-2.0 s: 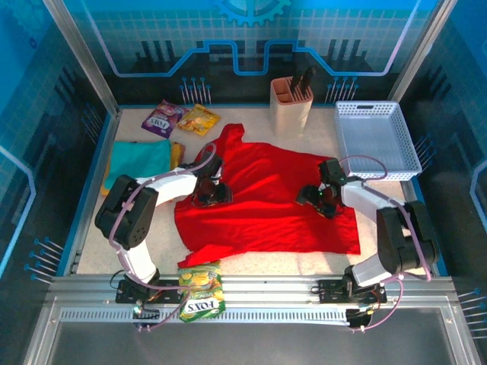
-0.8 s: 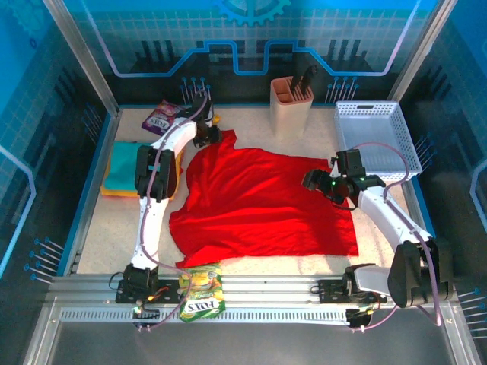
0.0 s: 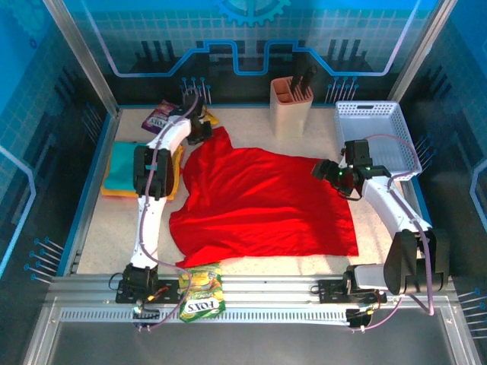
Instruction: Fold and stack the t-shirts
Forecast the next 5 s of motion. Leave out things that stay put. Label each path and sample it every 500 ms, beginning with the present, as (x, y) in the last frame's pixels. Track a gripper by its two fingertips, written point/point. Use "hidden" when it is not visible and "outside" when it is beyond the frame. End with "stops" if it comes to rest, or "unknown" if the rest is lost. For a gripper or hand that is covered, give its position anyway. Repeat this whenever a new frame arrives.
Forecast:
red t-shirt: (258, 203) (255, 199) (255, 199) (255, 199) (255, 199) (256, 199) (259, 194) (261, 192) stops
robot's left gripper: (204, 139)/(205, 139) (182, 126)/(189, 123) (194, 141)/(207, 136) (198, 166)/(212, 162) (196, 176)/(210, 173) (196, 177)/(210, 174) (193, 180)/(208, 177) (191, 188)/(206, 185) (203, 193)/(218, 190) (200, 178)/(215, 176) (194, 186)/(210, 184)
robot's right gripper: (317, 173)/(334, 184) (317, 170)/(335, 180) (315, 152)/(332, 159) (314, 148)/(323, 150) (313, 157)/(322, 159) (317, 155)/(317, 155) (321, 122)/(321, 122) (321, 113)/(333, 120) (305, 133)/(329, 142) (310, 188)/(335, 196) (300, 197)/(326, 203)

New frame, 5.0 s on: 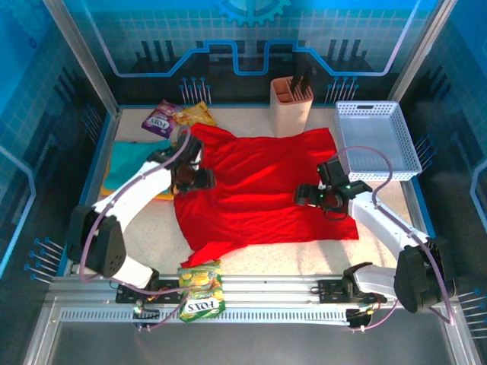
robot's left gripper: (194, 187)/(210, 185) (189, 244)/(204, 241) (180, 264)/(195, 260) (173, 265)/(182, 260) (179, 264)/(185, 261) (182, 265)/(184, 263) (187, 239)/(188, 239) (187, 223)/(188, 223) (189, 217)/(189, 216) (191, 215)/(192, 215) (186, 215)/(187, 214)
robot's right gripper: (300, 197)/(325, 203) (280, 211)/(303, 213) (284, 213)/(306, 216) (286, 217)/(309, 220) (286, 215)/(308, 219) (286, 215)/(308, 219) (288, 212)/(310, 216) (306, 210)/(328, 219) (340, 225)/(354, 239) (346, 231)/(356, 242) (348, 232)/(350, 234)

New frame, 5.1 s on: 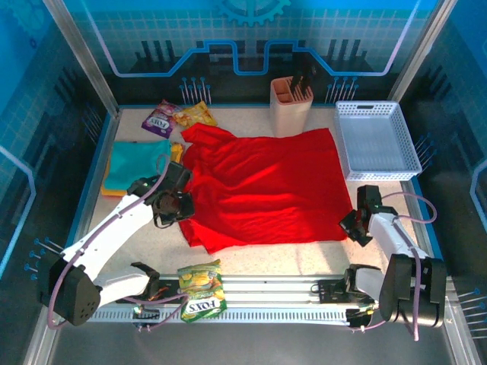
red t-shirt: (262, 188) (259, 180) (249, 154) (264, 146) (262, 169) (257, 197) (258, 200) (258, 197) (259, 199) (260, 201) (261, 205)
robot's left gripper: (185, 214)/(186, 214) (178, 200)/(178, 200) (168, 110)/(169, 110) (131, 82)/(132, 82) (93, 73)/(94, 74) (158, 40)/(158, 40) (190, 94)/(191, 94) (189, 102)/(190, 102) (189, 108)/(189, 108) (182, 138)/(183, 138) (183, 167)/(184, 166)
robot's right gripper: (349, 233)/(349, 233) (345, 203)/(345, 203) (357, 137)/(357, 137) (384, 110)/(384, 110) (414, 116)/(414, 116) (376, 107)/(376, 107) (326, 158)/(326, 158) (327, 146)/(327, 146) (332, 139)/(332, 139) (332, 151)/(332, 151) (334, 168)/(334, 168)

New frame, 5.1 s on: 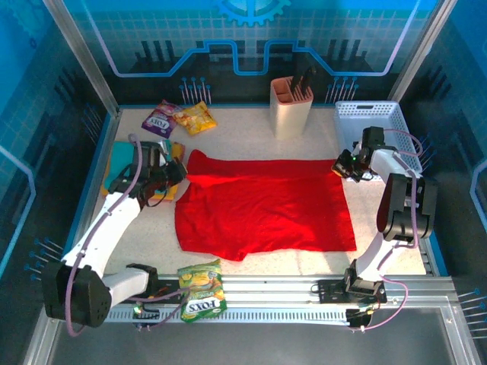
robot's left gripper: (183, 171)/(183, 170) (183, 186)/(184, 186) (183, 192)/(184, 192) (180, 205)/(186, 202) (181, 157)/(193, 154) (213, 143)/(223, 146) (204, 156)/(211, 160) (203, 158)/(206, 160) (190, 150)/(190, 151) (173, 148)/(182, 145) (177, 154)/(189, 151)
robot's right gripper: (334, 170)/(334, 170) (335, 176)/(335, 176) (335, 177)/(336, 177) (333, 177)/(338, 181) (324, 161)/(341, 170) (313, 163)/(331, 171) (315, 166)/(331, 172) (317, 167)/(332, 173) (321, 168)/(334, 173) (322, 168)/(334, 173) (318, 158)/(335, 165)

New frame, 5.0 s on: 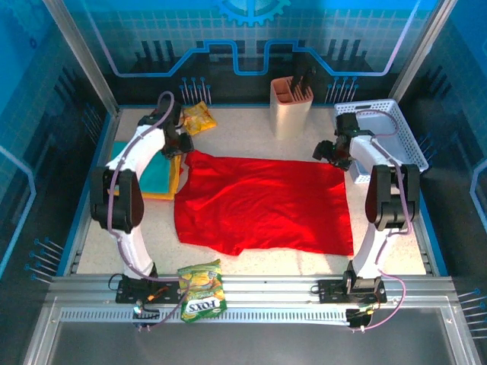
robot's left gripper: (177, 154)/(189, 151) (207, 190)/(220, 194) (204, 194)/(215, 199) (210, 189)/(211, 189) (212, 157)/(212, 157) (207, 149)/(218, 155) (200, 175)/(209, 172) (205, 178)/(211, 175) (207, 173)/(212, 171) stops
robot's right gripper: (318, 158)/(335, 165) (312, 164)/(331, 172) (307, 174)/(326, 182) (307, 174)/(325, 181) (305, 174)/(323, 181) (304, 174)/(322, 181) (302, 175)/(320, 182) stops

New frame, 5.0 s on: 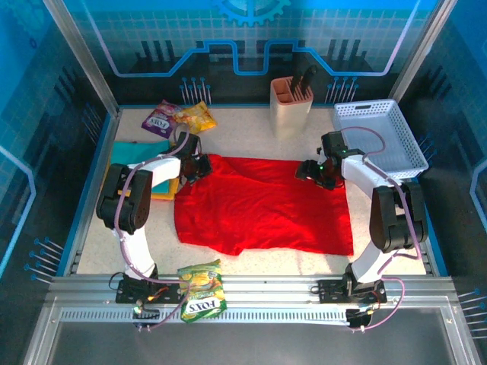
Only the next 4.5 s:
robot's left gripper: (209, 172)/(209, 172) (206, 175)/(207, 175) (214, 192)/(214, 192) (208, 215)/(219, 209) (192, 196)/(198, 193) (196, 199)/(201, 197) (194, 197)/(194, 196) (190, 211)/(198, 208) (194, 156)/(203, 152) (199, 167)/(206, 164)
robot's right gripper: (300, 177)/(317, 184) (300, 177)/(317, 184) (299, 178)/(316, 184) (299, 182)/(316, 188) (295, 183)/(312, 189) (296, 183)/(313, 189) (296, 182)/(313, 188) (296, 182)/(313, 188) (300, 172)/(319, 178) (313, 173)/(332, 179)

